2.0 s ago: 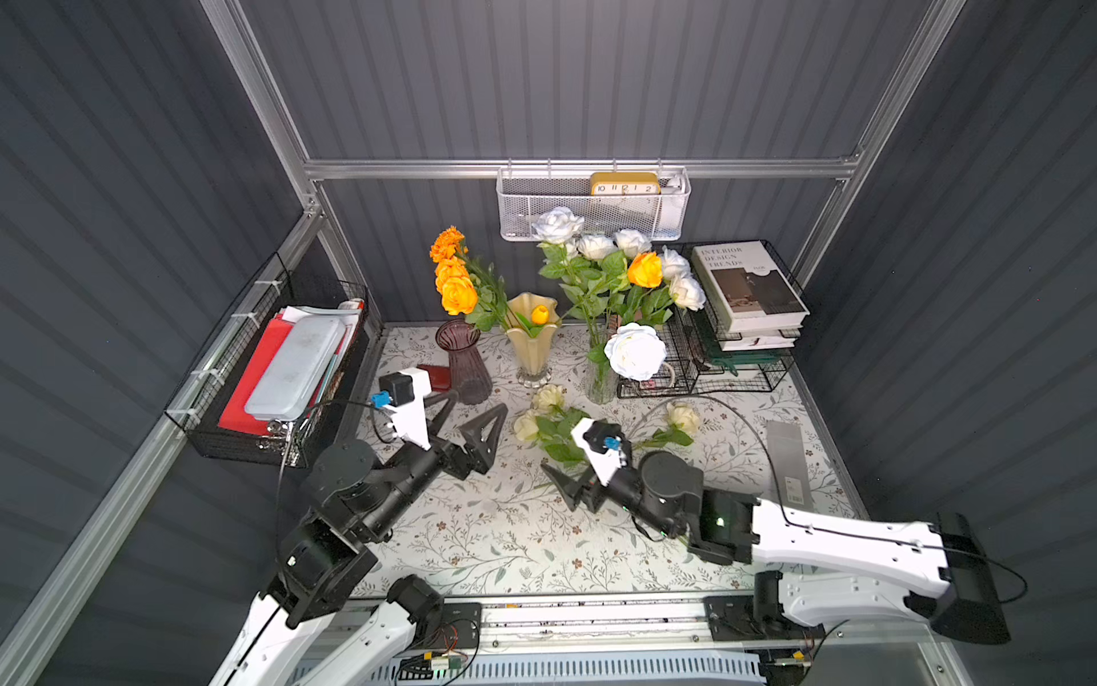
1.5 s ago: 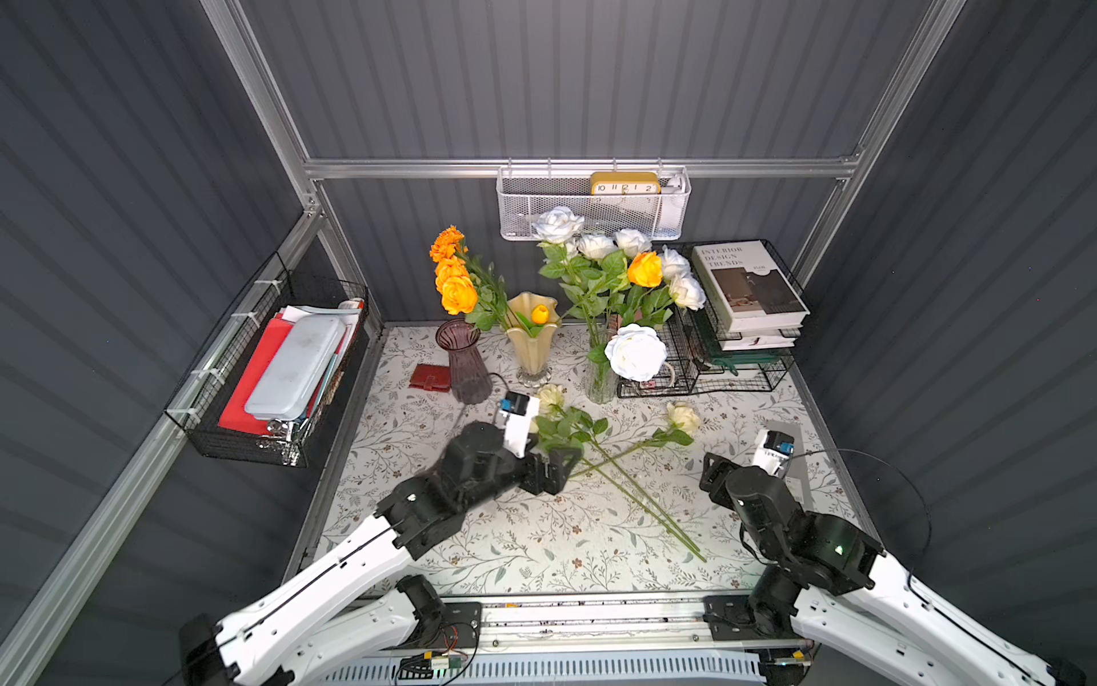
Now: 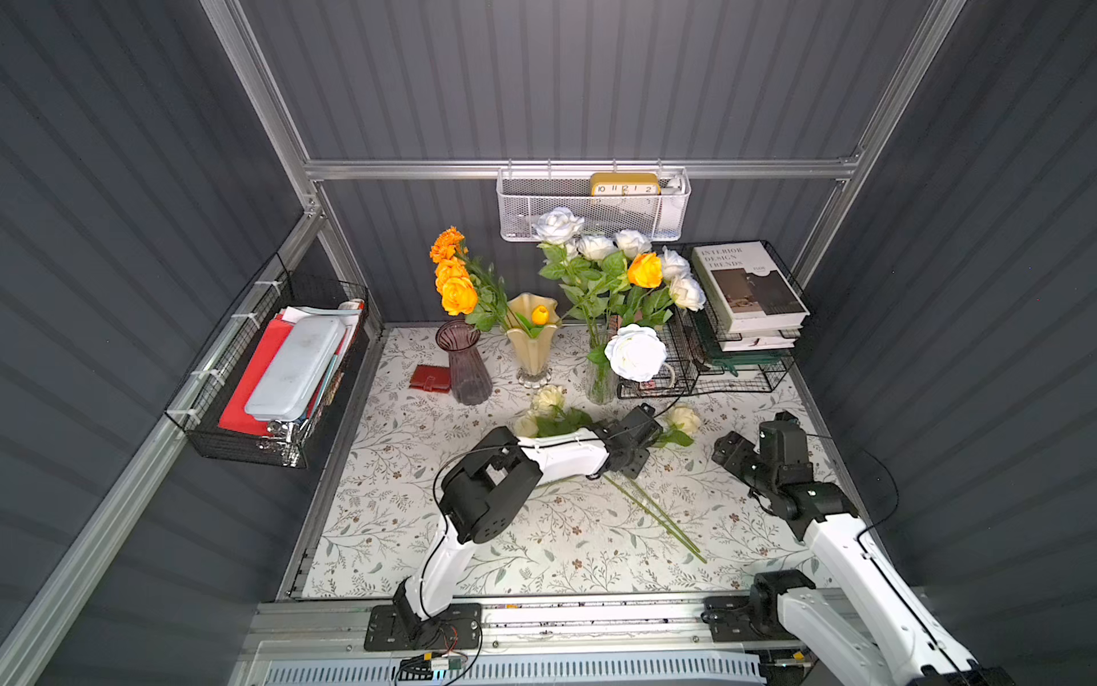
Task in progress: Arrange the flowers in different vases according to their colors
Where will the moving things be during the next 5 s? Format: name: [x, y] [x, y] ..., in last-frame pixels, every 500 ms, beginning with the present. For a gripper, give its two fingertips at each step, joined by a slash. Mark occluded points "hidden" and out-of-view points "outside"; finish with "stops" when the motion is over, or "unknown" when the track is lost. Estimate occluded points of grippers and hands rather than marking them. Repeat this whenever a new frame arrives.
cream rose: [648, 439] [653, 422] [692, 385] [453, 215] [312, 130] [335, 172] [379, 212] [432, 300] [439, 298] stops
cream rose: [595, 446] [595, 446] [595, 446] [595, 446] [595, 446] [595, 446] [595, 446] [595, 446] [595, 446] [595, 446] [593, 420]
robot's left gripper: [622, 448]/[637, 458] [637, 444]/[639, 445] [668, 419]/[669, 420] [563, 325]/[565, 327] [354, 203]/[356, 203] [358, 227]/[360, 227] [402, 243]/[404, 242] [414, 281]/[443, 274] [398, 302]/[436, 287] [418, 346]/[458, 327] [411, 363]/[454, 345]
robot's right gripper: [717, 442]/[747, 461] [718, 443]/[748, 462] [725, 445]/[755, 465] [722, 451]/[753, 471] [711, 446]/[740, 464] [710, 445]/[741, 462] [709, 445]/[740, 461] [690, 444]/[718, 456] [618, 459]/[646, 449] [604, 463]/[620, 453] [612, 450]/[613, 449]

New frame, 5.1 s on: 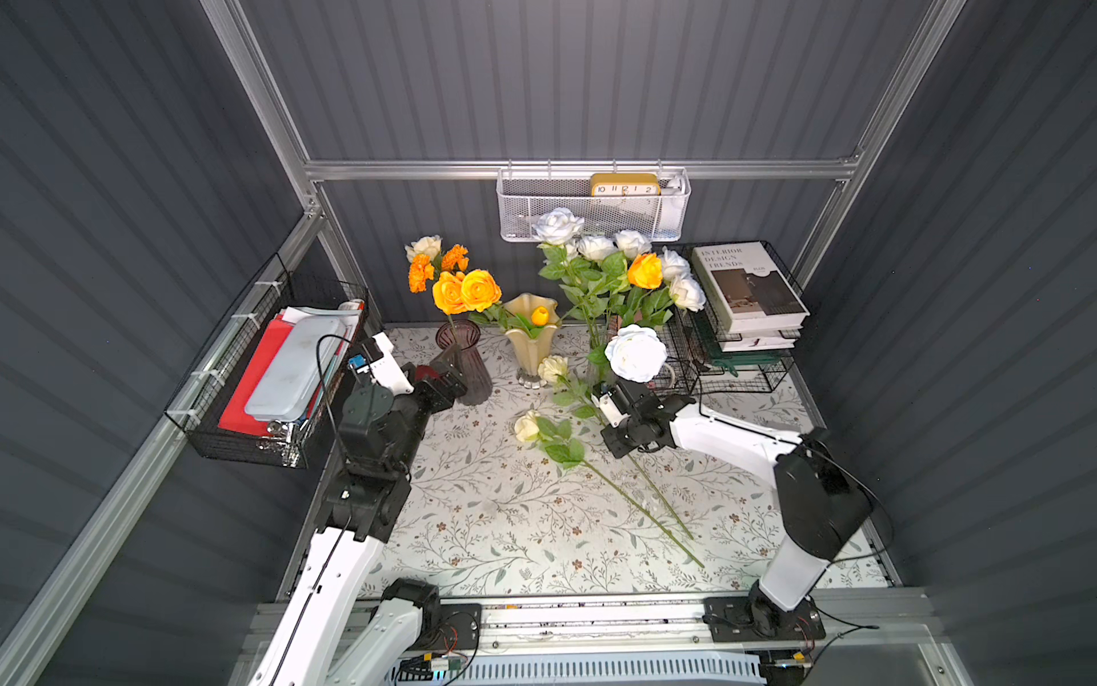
cream rose: [593, 415] [541, 410] [487, 388] [461, 376] [450, 384] [444, 392] [401, 349] [331, 272] [346, 227] [359, 203] [385, 236]
robot's left gripper: [411, 363]/[454, 347] [411, 372]/[455, 372] [445, 434]/[476, 459] [449, 440]/[476, 445] [464, 424]/[483, 423] [478, 411]/[483, 411] [477, 394]/[478, 394] [403, 299]/[405, 299] [385, 263]/[388, 263] [388, 225]/[391, 224] [412, 258]/[414, 257]
robot's right gripper: [610, 440]/[611, 439] [570, 445]/[571, 444] [522, 421]/[523, 420] [499, 438]/[500, 437] [497, 442]/[498, 440] [491, 447]/[492, 445] [490, 456]/[509, 426] [590, 445]/[620, 412] [603, 443]/[634, 413] [594, 452]/[621, 426] [591, 491]/[611, 468]

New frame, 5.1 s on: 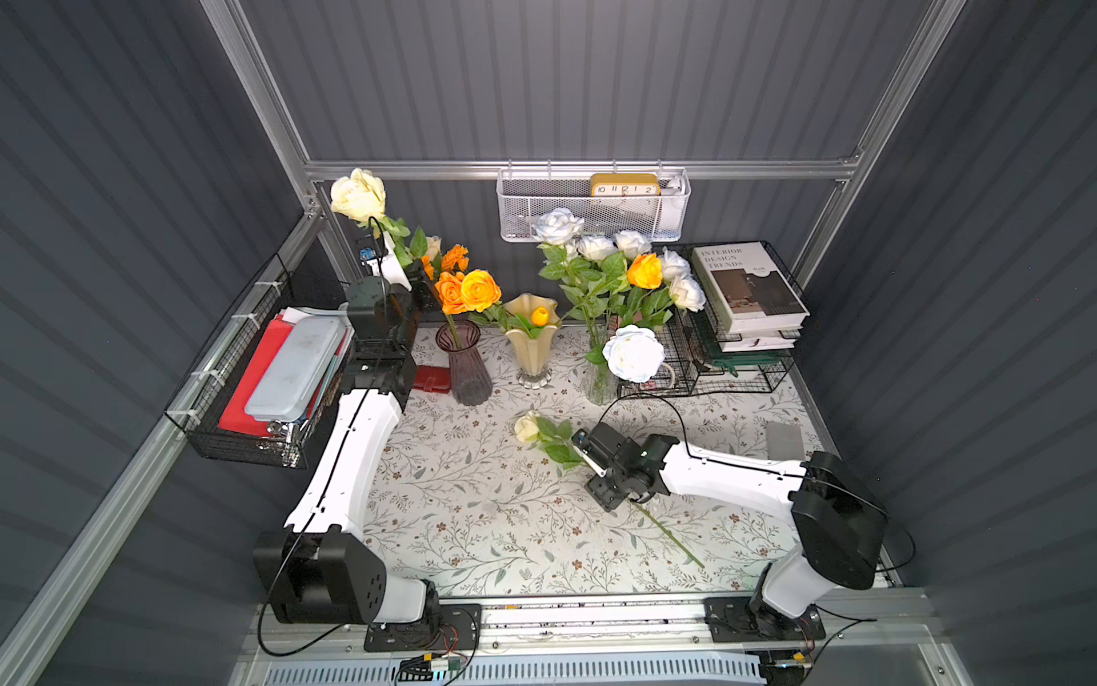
cream rose: [391, 245] [426, 271] [441, 282] stops
cream rose: [581, 465] [581, 465] [571, 436] [555, 389] [538, 342] [523, 312] [496, 300] [481, 293] [431, 238] [384, 188] [383, 199]
robot's left gripper: [416, 263]/[418, 262] [407, 287]/[444, 279] [384, 303]/[433, 290] [332, 308]/[397, 303] [436, 379]/[477, 416] [479, 405]/[501, 435] [495, 395]/[514, 423] [510, 396]/[516, 404] [514, 394]/[514, 395] [438, 298]/[440, 298] [397, 274]/[398, 274]
robot's right gripper: [595, 492]/[614, 470] [596, 484]/[608, 472] [597, 480]/[598, 479] [566, 472]/[567, 471] [556, 395]/[557, 394] [541, 366]/[542, 365] [512, 360]/[513, 359] [491, 359]/[492, 358] [492, 386]/[512, 361] [590, 432]/[613, 402] [604, 431]/[629, 406]

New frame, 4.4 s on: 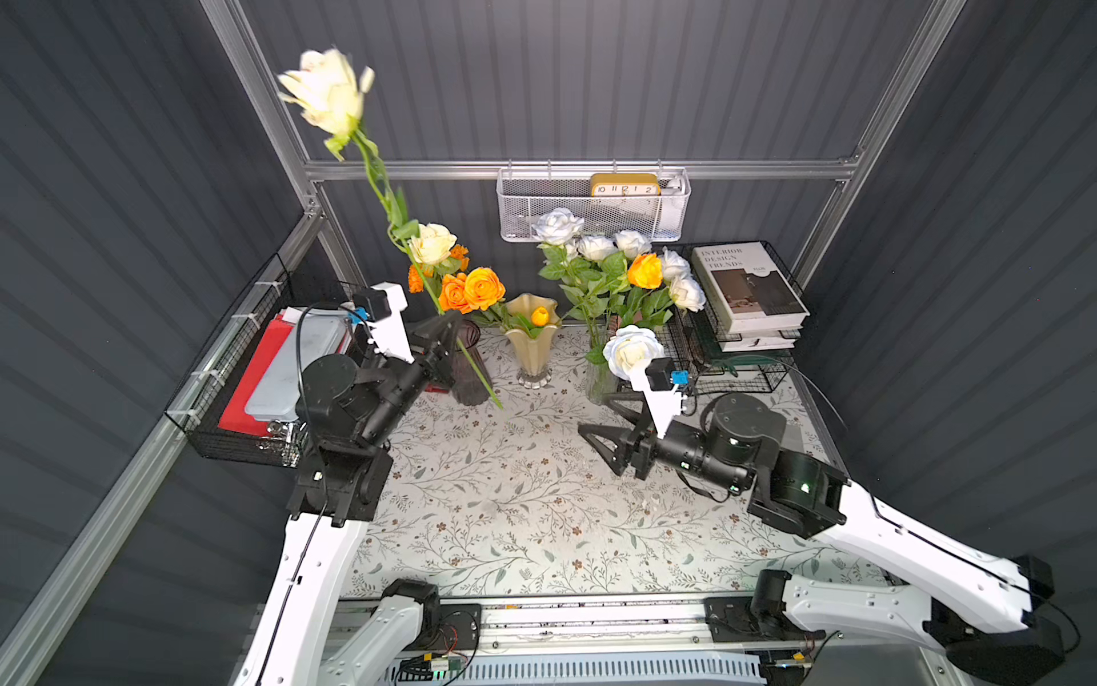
cream rose: [444, 286] [444, 285] [444, 283] [444, 281] [455, 281] [467, 281] stops
cream rose: [384, 185] [383, 197] [382, 208] [381, 220] [398, 277] [388, 316] stops
robot's left gripper: [458, 315]/[460, 316] [395, 273]/[397, 273] [411, 287]/[413, 286] [422, 290]/[423, 290] [413, 307]/[459, 301] [422, 361]/[466, 350] [431, 390]/[474, 378] [390, 403]/[430, 383] stops
robot's right gripper: [577, 426]/[598, 395] [604, 434]/[629, 409] [600, 433]/[624, 409] [604, 440]/[628, 416] [605, 442]/[628, 417] [625, 435]/[653, 425] [677, 440]/[717, 448] [732, 427]/[777, 440] [730, 423]/[774, 434] [718, 404]/[759, 414] [716, 406]/[757, 415]

